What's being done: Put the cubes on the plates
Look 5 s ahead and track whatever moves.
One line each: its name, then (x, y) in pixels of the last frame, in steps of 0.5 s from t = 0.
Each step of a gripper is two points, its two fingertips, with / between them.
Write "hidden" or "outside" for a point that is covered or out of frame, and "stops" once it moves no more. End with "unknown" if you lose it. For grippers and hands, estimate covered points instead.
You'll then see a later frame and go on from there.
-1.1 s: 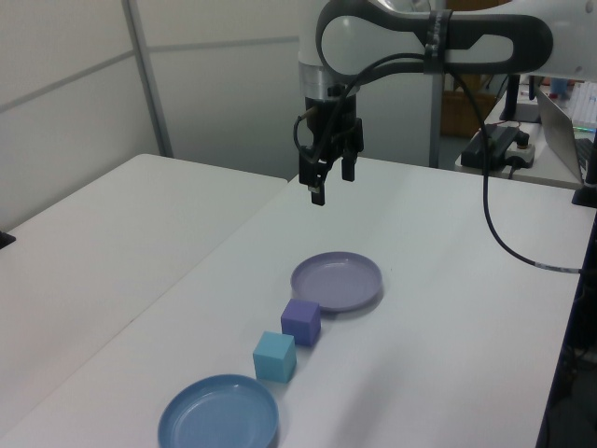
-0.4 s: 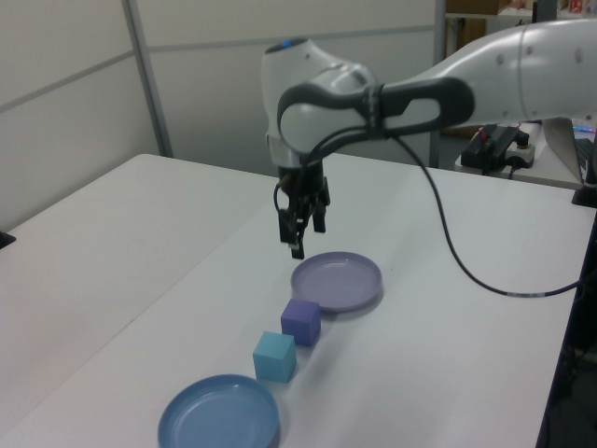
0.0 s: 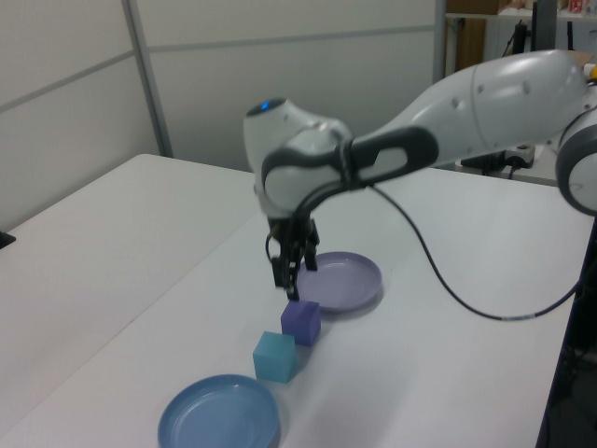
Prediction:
purple cube: (301, 322) (301, 322) (301, 322) (302, 320) (302, 317) (302, 317) (308, 298) (318, 271) (338, 275) stops
gripper: (312, 275)/(295, 303) (307, 300)/(291, 332) (309, 296)/(295, 325) (307, 305)/(298, 323) (307, 298)/(298, 314) (314, 303)/(300, 335) (308, 297)/(296, 316) (331, 263)/(318, 278) (348, 256)/(328, 278) (316, 269)/(294, 294) (291, 321)/(269, 354)

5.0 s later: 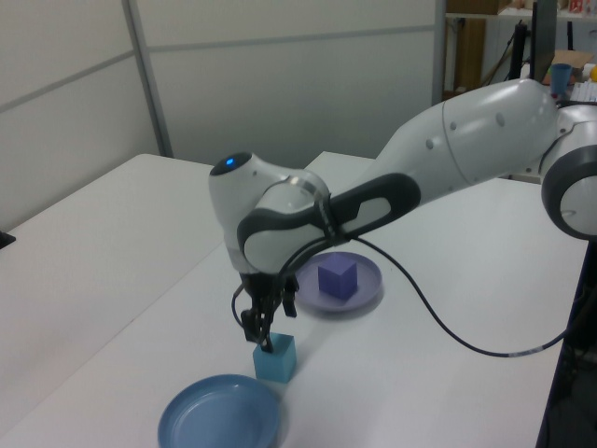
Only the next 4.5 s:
light blue cube: (274, 357) (276, 355) (279, 351) (252, 331) (216, 403) (215, 410) stops
gripper: (291, 318)/(269, 350) (293, 336)/(274, 369) (291, 341)/(278, 363) (267, 321)/(251, 342) (230, 389)/(213, 415) (233, 387)/(210, 422) (259, 325)/(227, 363) (329, 223)/(299, 251) (368, 205)/(339, 230) (371, 189)/(340, 211)

